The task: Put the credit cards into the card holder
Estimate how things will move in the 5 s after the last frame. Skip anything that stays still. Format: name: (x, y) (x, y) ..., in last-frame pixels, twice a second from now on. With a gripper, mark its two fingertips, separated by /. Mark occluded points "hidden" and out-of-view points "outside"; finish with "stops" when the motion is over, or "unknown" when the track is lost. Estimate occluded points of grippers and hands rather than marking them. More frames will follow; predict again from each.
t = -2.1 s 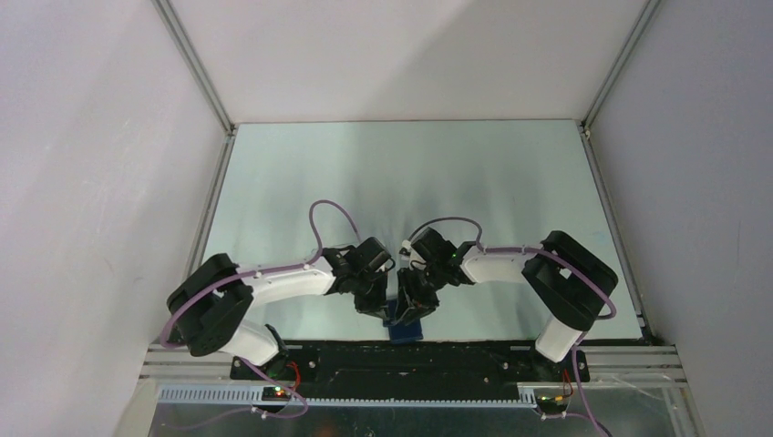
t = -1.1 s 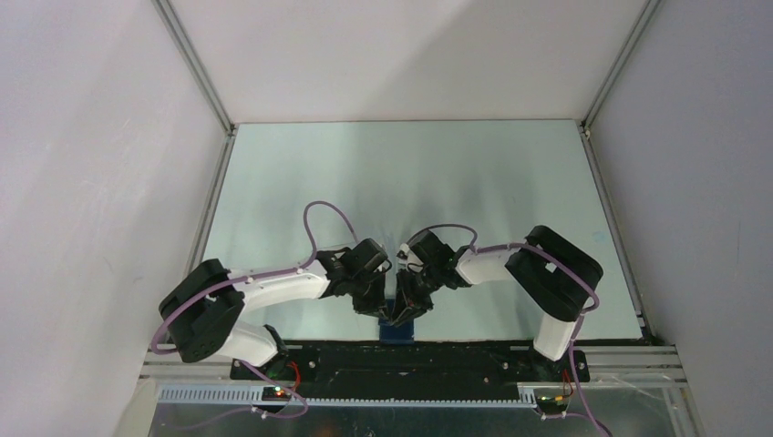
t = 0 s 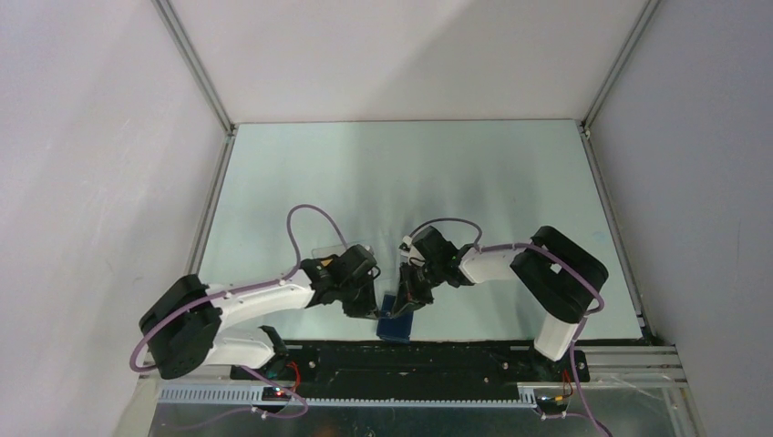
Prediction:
robot's left gripper: (378, 315)/(378, 315) (378, 313)/(381, 313) (385, 311)/(385, 310) (391, 310)/(391, 310) (392, 306)/(392, 306) (390, 308)/(390, 308) (389, 312)/(389, 312) (388, 315)/(388, 315) (387, 322)/(387, 322) (387, 311)/(387, 311) (384, 308)/(384, 308)

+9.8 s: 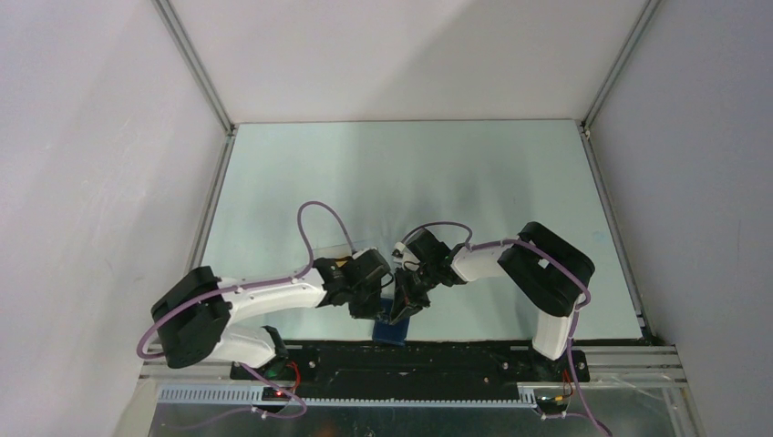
robot's left gripper: (381, 316)/(381, 316) (382, 316)/(382, 316) (383, 316)/(383, 316) (384, 316)/(384, 316) (385, 318)/(385, 318) (385, 319)/(385, 319) (390, 316)/(390, 316) (392, 308)/(395, 307) (369, 292)/(398, 286) (294, 229)/(322, 214) (251, 224)/(281, 207)
robot's right gripper: (390, 322)/(390, 322) (391, 321)/(391, 321) (392, 320)/(392, 320) (392, 321)/(392, 321) (395, 322)/(395, 322) (393, 321)/(395, 322) (393, 314)/(403, 315) (397, 307)/(413, 309) (406, 288)/(433, 293) (469, 230)/(498, 238) (514, 235)/(547, 244)

